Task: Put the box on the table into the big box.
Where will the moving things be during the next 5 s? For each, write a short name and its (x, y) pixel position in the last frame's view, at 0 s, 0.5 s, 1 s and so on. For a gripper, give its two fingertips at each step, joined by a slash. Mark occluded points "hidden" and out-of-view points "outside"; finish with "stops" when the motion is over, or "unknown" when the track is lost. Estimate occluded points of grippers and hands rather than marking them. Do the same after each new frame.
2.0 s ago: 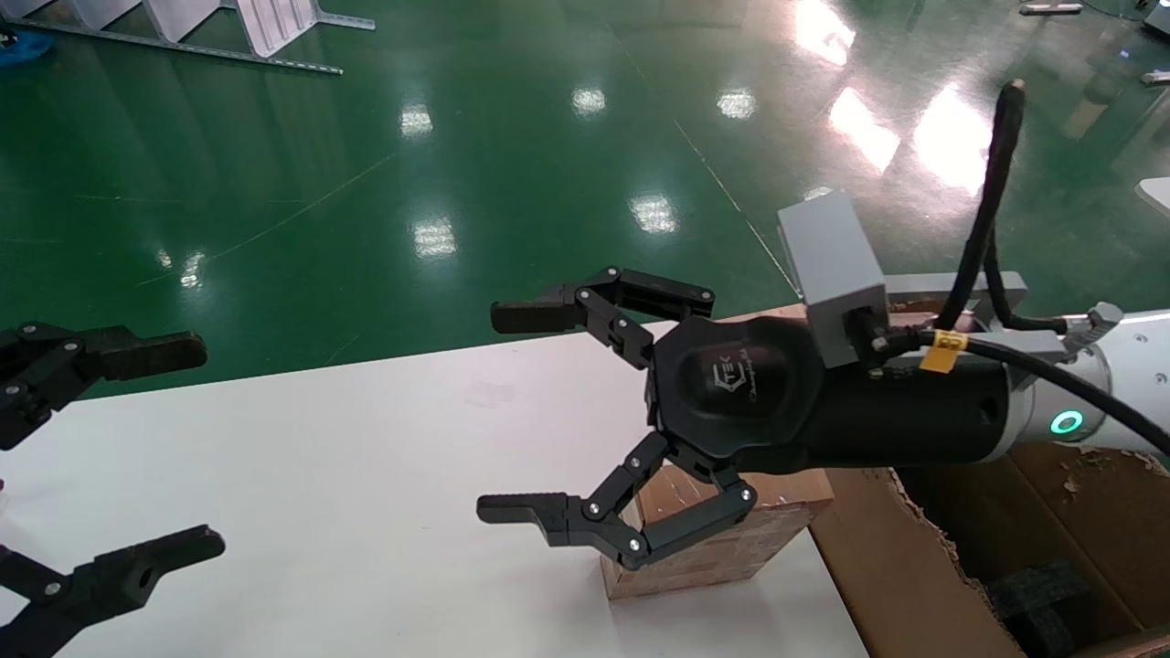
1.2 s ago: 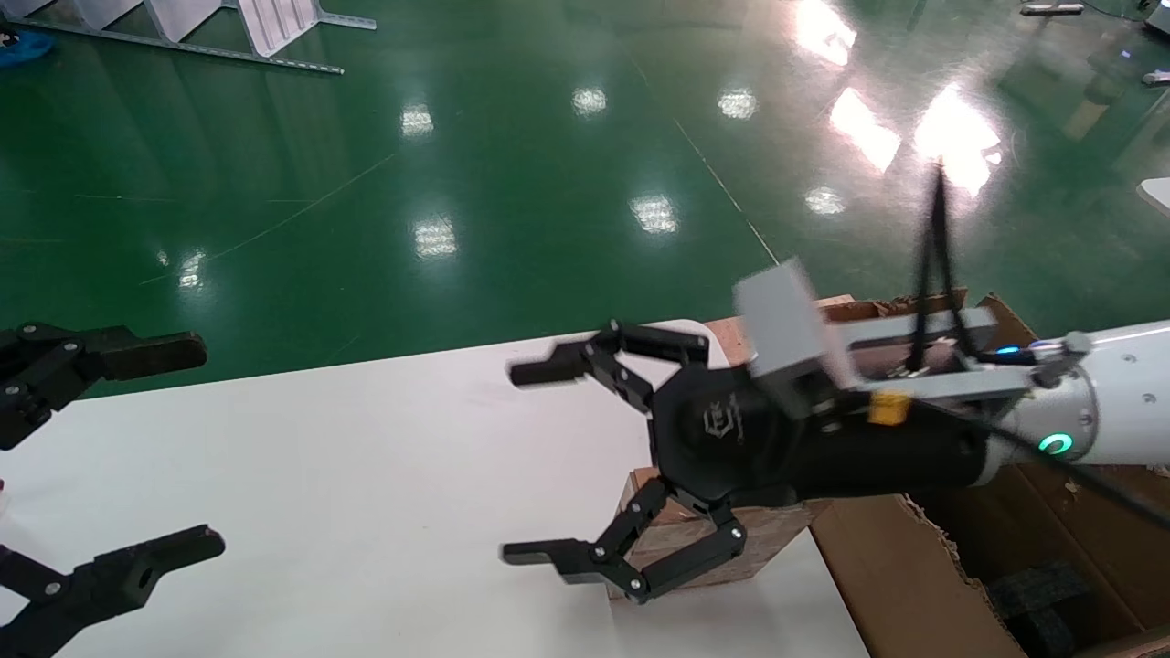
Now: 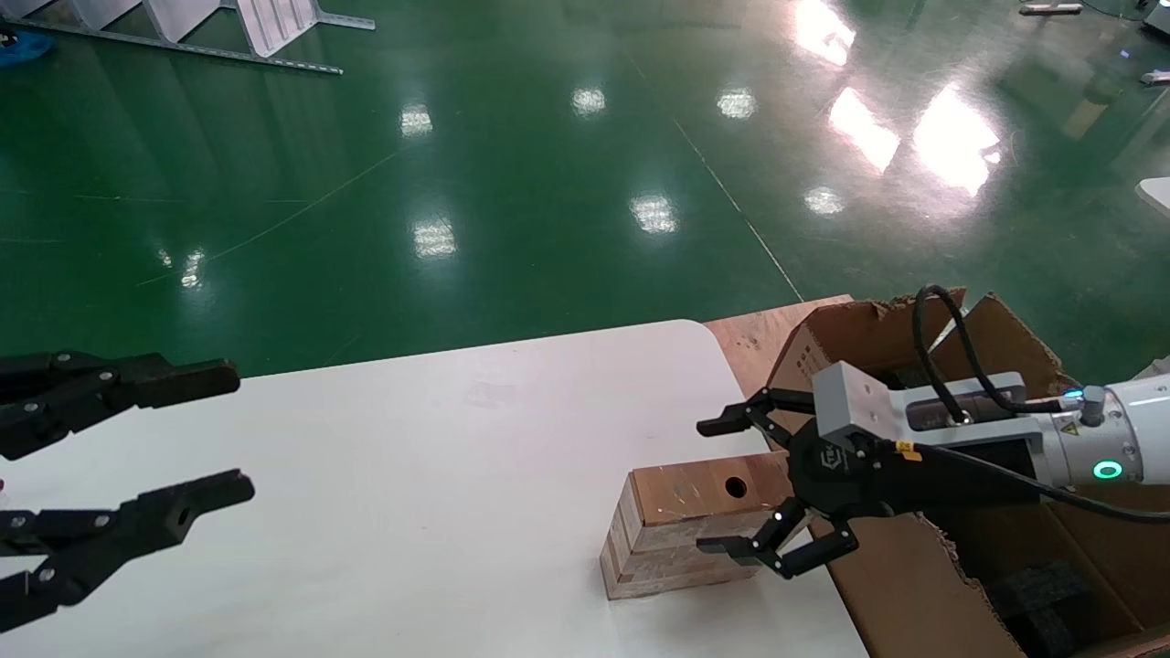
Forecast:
small brown cardboard box: (709, 525) (709, 525) (709, 525) (709, 525) (709, 525) (709, 525) (702, 517) (813, 252) (921, 273) (1029, 365) (1089, 430)
robot's left gripper: (118, 493)/(110, 383) (132, 453)/(129, 412) (133, 437)/(133, 427) (133, 436)/(132, 427) (133, 444)/(131, 420) (125, 478)/(118, 392) (104, 516)/(95, 370) (91, 532)/(82, 362) (97, 525)/(88, 366) (119, 491)/(111, 384) (132, 452)/(128, 412)
robot's right gripper: (697, 539)/(696, 446) (719, 551)/(715, 460) (727, 546)/(723, 458) (728, 542)/(724, 455) (727, 542)/(723, 456) (721, 534)/(718, 464) (706, 485)/(706, 443) (816, 259)/(828, 224) (1009, 258)/(1029, 231) (1084, 338)/(1108, 319) (1122, 374)/(1150, 363)

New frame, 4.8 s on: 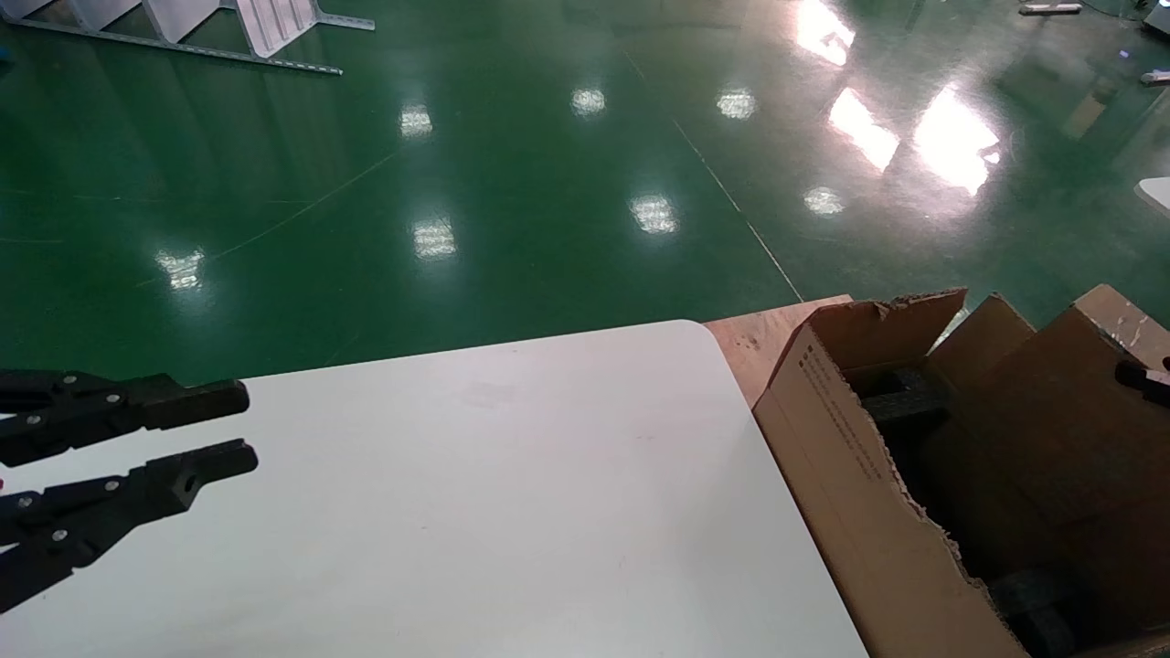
small brown cardboard box: (1093, 420) (1083, 445) (1073, 470) (1057, 481) (1048, 486) (1005, 476) (967, 500) stops
robot's left gripper: (129, 466)/(124, 402) (133, 440)/(132, 424) (133, 436)/(132, 427) (133, 436)/(132, 427) (133, 436)/(132, 427) (132, 447)/(130, 416) (123, 483)/(115, 389) (100, 520)/(91, 367) (90, 532)/(82, 361) stops
robot's right gripper: (1110, 363)/(1136, 349) (1123, 394)/(1152, 386) (1101, 424)/(1129, 419) (1079, 448)/(1107, 444) (1074, 449)/(1103, 446) (1073, 450)/(1108, 446) (1036, 422)/(1089, 412) (916, 299)/(970, 270) (873, 243)/(927, 205) (836, 233)/(885, 190) (748, 222)/(788, 167)

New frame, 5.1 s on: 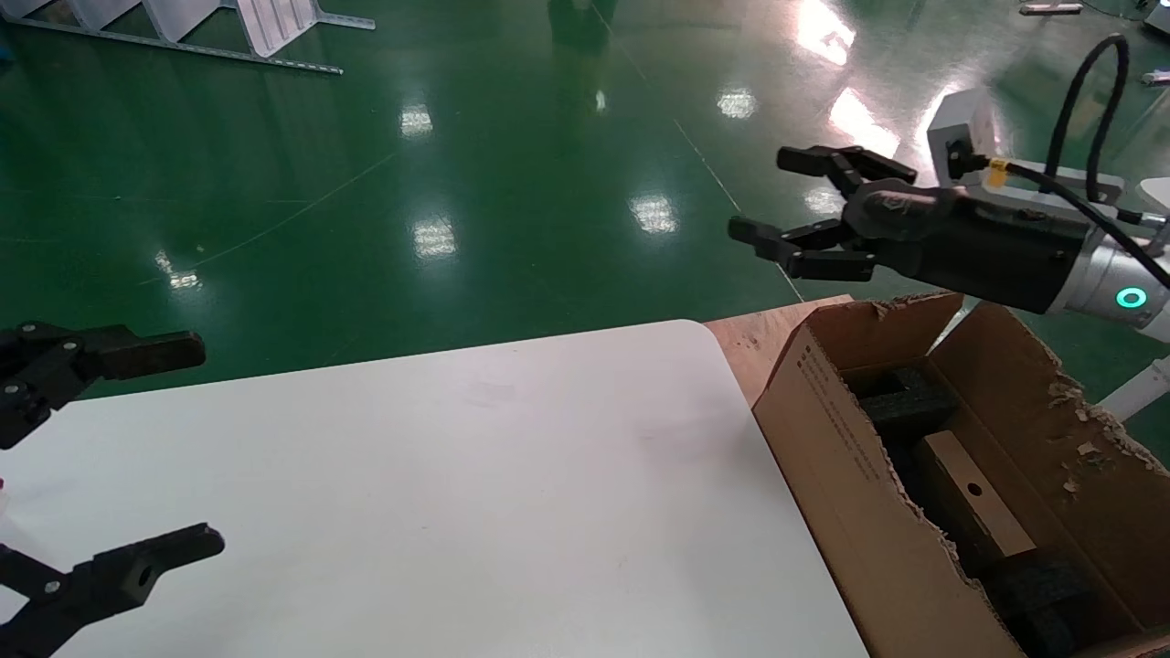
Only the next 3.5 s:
robot's right gripper: (729, 224)/(767, 166) (626, 270)/(654, 190) (511, 425)/(524, 294) (461, 545)/(466, 375) (472, 514)/(480, 354) (476, 506)/(484, 349) stops

